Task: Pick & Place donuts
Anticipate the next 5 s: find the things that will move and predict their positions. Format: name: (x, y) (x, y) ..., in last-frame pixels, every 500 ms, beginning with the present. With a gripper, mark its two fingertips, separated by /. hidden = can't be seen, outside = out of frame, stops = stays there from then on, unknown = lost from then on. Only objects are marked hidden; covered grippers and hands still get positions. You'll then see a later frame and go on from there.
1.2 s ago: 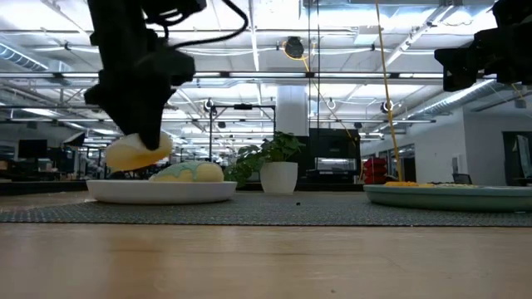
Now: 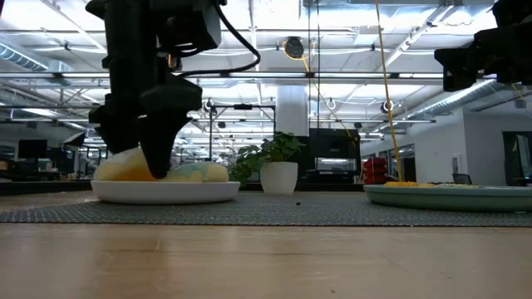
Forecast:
white-iced donut: (131, 168) (143, 174) stops
robot's left gripper: (135, 180)/(163, 182) (167, 158)/(197, 151) (198, 42)/(208, 17) (173, 72)/(166, 38) (151, 90)/(141, 64) (145, 115)/(141, 95) stops

